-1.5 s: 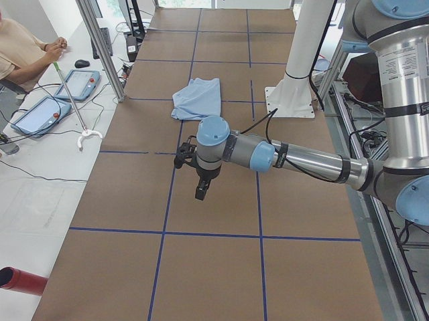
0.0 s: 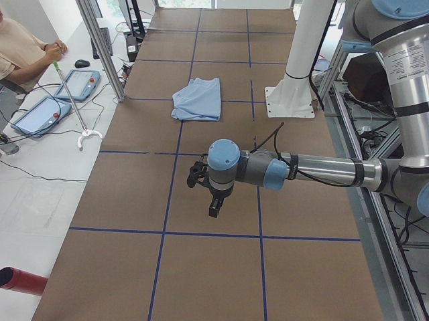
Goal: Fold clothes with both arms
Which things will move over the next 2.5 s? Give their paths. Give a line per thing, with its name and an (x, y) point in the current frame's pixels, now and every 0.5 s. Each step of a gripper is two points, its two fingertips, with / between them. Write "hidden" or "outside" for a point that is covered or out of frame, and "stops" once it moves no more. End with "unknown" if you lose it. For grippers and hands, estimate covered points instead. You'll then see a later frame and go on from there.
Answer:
robot's left gripper: (215, 213)/(224, 191) (218, 220)/(226, 198) (216, 226)/(225, 203) stops

